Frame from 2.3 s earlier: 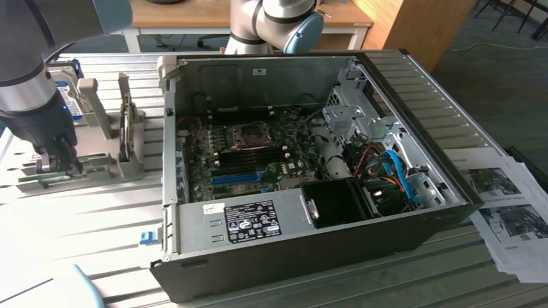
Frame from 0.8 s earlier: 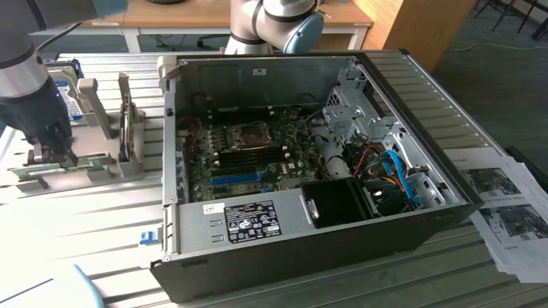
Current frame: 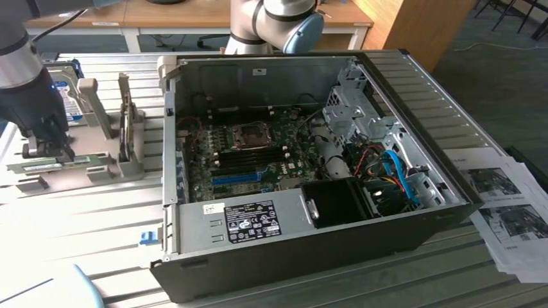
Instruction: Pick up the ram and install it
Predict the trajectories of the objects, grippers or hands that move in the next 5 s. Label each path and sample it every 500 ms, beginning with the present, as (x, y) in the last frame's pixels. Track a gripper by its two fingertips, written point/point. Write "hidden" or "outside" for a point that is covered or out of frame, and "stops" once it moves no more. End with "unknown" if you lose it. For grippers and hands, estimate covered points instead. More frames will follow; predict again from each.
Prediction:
green RAM stick: (54, 163) (51, 160) (48, 156) (45, 152) (42, 149) (39, 145) (36, 140) (33, 136) (29, 132) (26, 127) (23, 123)
black robot gripper: (64, 162)/(65, 158) (62, 158)/(62, 155) (59, 154)/(60, 151) (56, 150)/(57, 147) (53, 146)/(54, 143) (50, 142)/(51, 139) (47, 138)/(48, 134) (45, 133)/(45, 130) (41, 129)/(42, 126) (38, 125)/(39, 121) (35, 121)/(36, 117)

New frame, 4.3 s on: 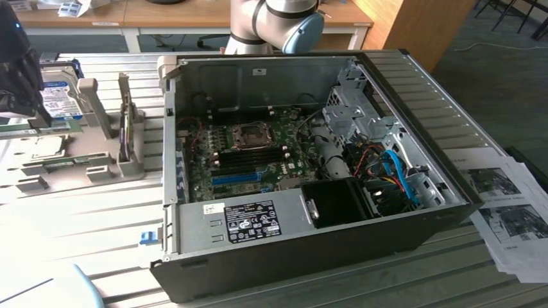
green RAM stick: (27, 129) (25, 125) (22, 121) (19, 116) (16, 112) (14, 107) (11, 103) (7, 98) (4, 94) stops
black robot gripper: (39, 127)/(40, 123) (37, 122)/(37, 119) (34, 118)/(35, 115) (31, 113)/(32, 110) (28, 109)/(29, 105) (25, 104)/(26, 101) (22, 99)/(23, 96) (19, 94)/(20, 91) (15, 89)/(17, 86) (12, 86)/(14, 83) (12, 86)/(14, 82)

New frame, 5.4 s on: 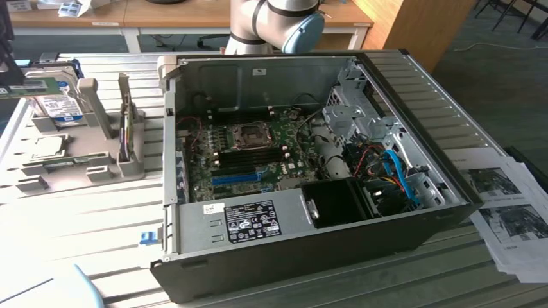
green RAM stick: (2, 90) (5, 89) (9, 89) (14, 89) (20, 88) (26, 88) (31, 88) (36, 88) (42, 87) (47, 87) (52, 87)
black robot gripper: (12, 86)/(14, 82) (15, 85)/(17, 81) (19, 85)/(21, 81) (25, 84)/(27, 81) (31, 84)/(33, 81) (37, 84)/(39, 80) (43, 83)/(45, 80) (49, 83)/(51, 80) (55, 83)/(57, 80) (61, 83)/(63, 79) (67, 83)/(68, 79)

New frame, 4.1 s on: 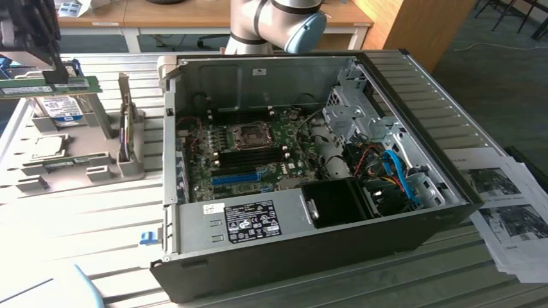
green RAM stick: (43, 87) (48, 87) (53, 86) (59, 86) (64, 86) (69, 86) (76, 86) (84, 85) (92, 85) (101, 84) (110, 84)
black robot gripper: (56, 83)/(58, 80) (62, 83)/(64, 79) (68, 83)/(70, 79) (74, 82)/(75, 79) (80, 82)/(81, 79) (86, 82)/(86, 79) (93, 82)/(94, 78) (100, 81)/(101, 78) (108, 81)/(109, 78) (117, 81)/(118, 77) (126, 80)/(127, 77)

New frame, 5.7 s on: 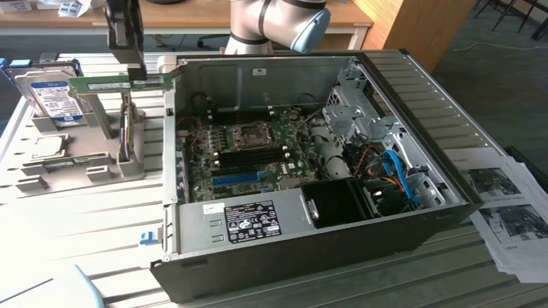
green RAM stick: (122, 83) (130, 83) (138, 82) (146, 82) (155, 82) (163, 81) (171, 81) (179, 80) (186, 80) (194, 79) (201, 79)
black robot gripper: (138, 80)/(139, 76) (146, 79)/(147, 76) (154, 79)/(155, 76) (163, 79)/(163, 75) (171, 78)/(171, 75) (179, 78)/(179, 75) (187, 78)/(187, 74) (195, 77)/(195, 74) (203, 77)/(203, 73) (211, 76)/(211, 73) (218, 75)/(218, 72)

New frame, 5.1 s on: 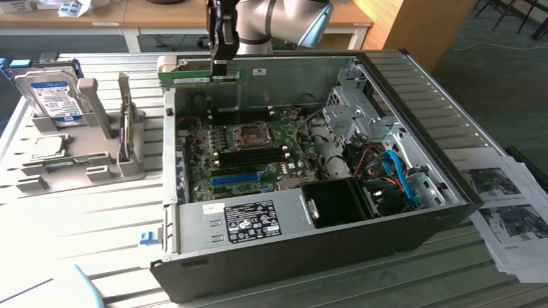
green RAM stick: (203, 79) (210, 78) (218, 78) (226, 77) (234, 77) (242, 77) (248, 76) (249, 76) stops
black robot gripper: (219, 75)/(219, 72) (227, 75)/(227, 72) (235, 75)/(235, 71) (243, 74)/(243, 71) (251, 74)/(251, 70) (259, 73)/(259, 70) (265, 73)/(265, 69) (266, 73)/(266, 69) stops

